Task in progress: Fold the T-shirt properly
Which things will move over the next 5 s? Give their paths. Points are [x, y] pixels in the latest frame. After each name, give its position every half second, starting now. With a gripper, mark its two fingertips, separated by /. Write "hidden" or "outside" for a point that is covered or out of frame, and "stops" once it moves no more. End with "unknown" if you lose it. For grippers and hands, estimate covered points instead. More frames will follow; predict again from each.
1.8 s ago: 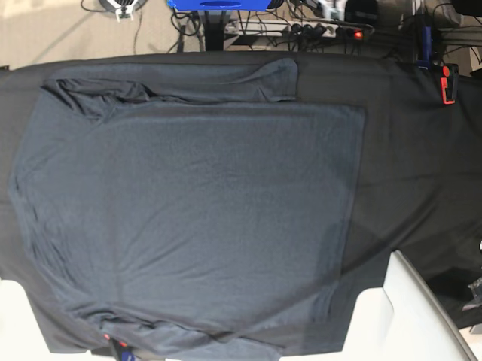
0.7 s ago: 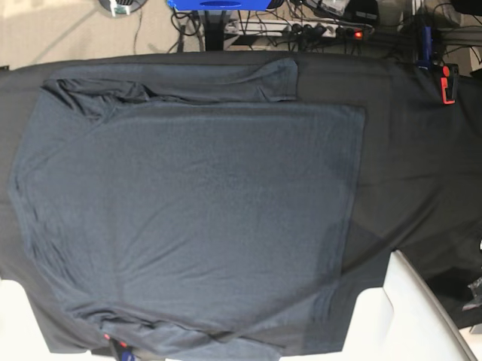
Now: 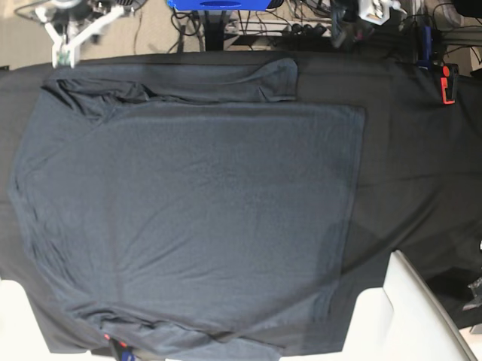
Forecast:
dark blue long-sleeved T-shirt: [185, 206] [185, 206] [185, 206] [185, 206] [185, 206] [185, 206] [185, 206] [185, 206] [185, 211] [186, 217] [187, 219]
robot's left gripper: [346, 47]/[336, 45] [338, 67]/[300, 56] [310, 77]/[272, 71] [295, 80]/[257, 73] [281, 89]/[258, 87] [268, 85]/[267, 85] [269, 82]/[268, 82] [270, 83]/[269, 83] [260, 110]/[260, 109] [282, 162]/[281, 162] [285, 194]/[284, 194]
robot's right gripper: [106, 47]/[86, 46] [149, 71]/[110, 75] [147, 86]/[107, 91] [116, 91]/[77, 92] [65, 116]/[32, 105] [45, 104]/[22, 86] [63, 100]/[39, 85] [54, 89]/[53, 89] [52, 106]/[51, 106] [50, 135]/[49, 135] [55, 155]/[54, 154]

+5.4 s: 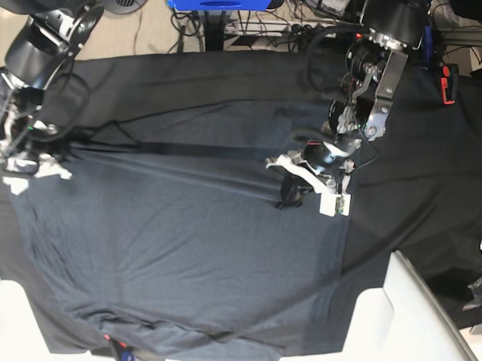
robot's left gripper: [289, 202]/[288, 202] [262, 224]/[261, 224] [266, 242]/[265, 242] [268, 280]/[267, 280] [266, 277]/[265, 277] [308, 282]/[273, 280] [354, 156]/[351, 156] [369, 86]/[343, 91] [354, 76]/[321, 82] [381, 79]/[353, 94] [379, 105]/[352, 122]
robot's right gripper: [64, 160]/[63, 159] [55, 183]/[34, 165] [51, 174]/[30, 156] [49, 170]/[28, 152] [52, 158]/[31, 141] [45, 141]/[23, 126] [44, 131]/[31, 112] [39, 153]/[29, 133] [38, 150]/[35, 141] [41, 146]/[40, 145] [44, 144]/[44, 143]

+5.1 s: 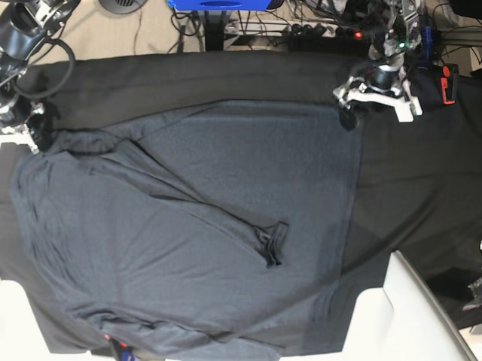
dark blue long-sleeved T-shirt: [188, 222] [188, 222] [186, 220] [187, 215] [190, 214] [188, 220] [187, 230] [187, 233] stops
robot's left gripper: [374, 110]/[347, 126] [350, 123]/[332, 133] [334, 123]/[334, 123] [360, 131]/[360, 131] [364, 135]/[363, 135] [347, 166]/[347, 166] [339, 181]/[338, 181] [345, 183]/[344, 183] [340, 197]/[340, 197] [378, 203]/[351, 222] [436, 153]/[409, 178]
robot's right gripper: [44, 144]/[44, 143] [44, 144]/[44, 143] [38, 136]/[38, 135] [25, 125]/[25, 124] [41, 147]/[41, 146] [46, 162]/[46, 161] [40, 171]/[39, 170] [42, 176]/[42, 175] [39, 188]/[35, 180] [2, 238]/outside outside

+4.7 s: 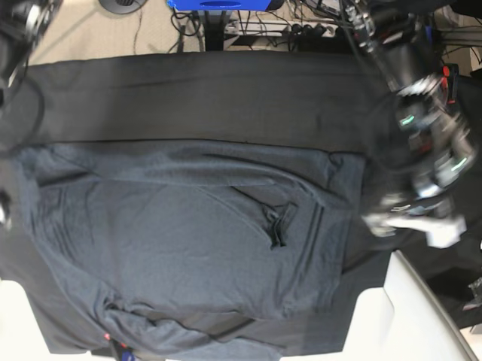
robot's left gripper: [411, 215]/[383, 244] [420, 125]/[389, 139] [405, 106]/[368, 116] [402, 114]/[367, 126] [394, 120]/[361, 134] [395, 119]/[362, 134] [395, 119]/[362, 134] [395, 119]/[362, 134] [395, 123]/[362, 137] [379, 145]/[352, 165] [367, 160]/[343, 183]
robot's right gripper: outside [22, 151]/[18, 132] [40, 171]/[37, 147] [31, 162]/[31, 153] [34, 151]/[34, 150] [24, 156]/[25, 132] [17, 161]/[19, 135] [31, 179]/[32, 153] [35, 157]/[35, 156] stops

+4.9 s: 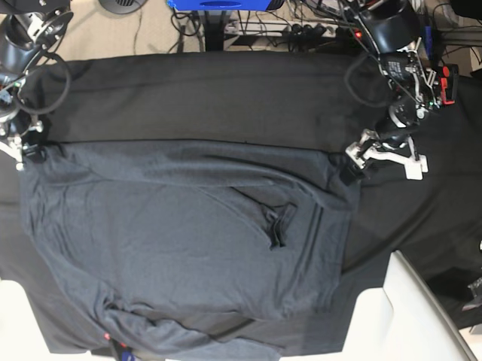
dark blue long-sleeved T-shirt: [187, 235] [187, 235] [187, 235] [190, 231] [197, 215] [200, 197] [200, 183] [202, 174] [203, 170] stops
robot's left gripper: [370, 157]/[346, 179] [363, 163]/[339, 186] [342, 168]/[340, 170] [350, 160]/[350, 161] [366, 132]/[366, 133] [369, 110]/[368, 110] [373, 92]/[372, 93] [380, 87]/[379, 87] [380, 84]/[379, 85] [381, 82]/[381, 82] [398, 76]/[366, 91]
robot's right gripper: [38, 156]/[38, 155] [38, 156]/[38, 155] [39, 153]/[39, 152] [40, 153]/[40, 152] [30, 147]/[30, 146] [24, 130]/[24, 129] [27, 115]/[27, 114] [29, 104]/[29, 103] [33, 97]/[33, 97] [39, 99]/[37, 88] [25, 104]/[24, 83]

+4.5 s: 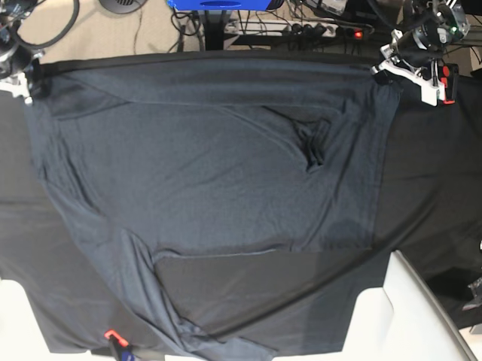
robot's left gripper: [381, 82]/[381, 82] [398, 76]/[366, 91] [474, 101]/[446, 120] [462, 94]/[432, 111] [463, 101]/[434, 119] [457, 105]/[427, 123] [457, 105]/[428, 123] [446, 109]/[415, 125] stops
robot's right gripper: [39, 99]/[37, 88] [25, 104]/[24, 83] [15, 196]/[0, 179] [61, 217]/[41, 207] [63, 217]/[44, 205] [56, 211]/[56, 211] [48, 200]/[48, 200] [50, 171]/[48, 170] [83, 227]/[61, 218] [91, 212]/[68, 206] [94, 216]/[71, 209]

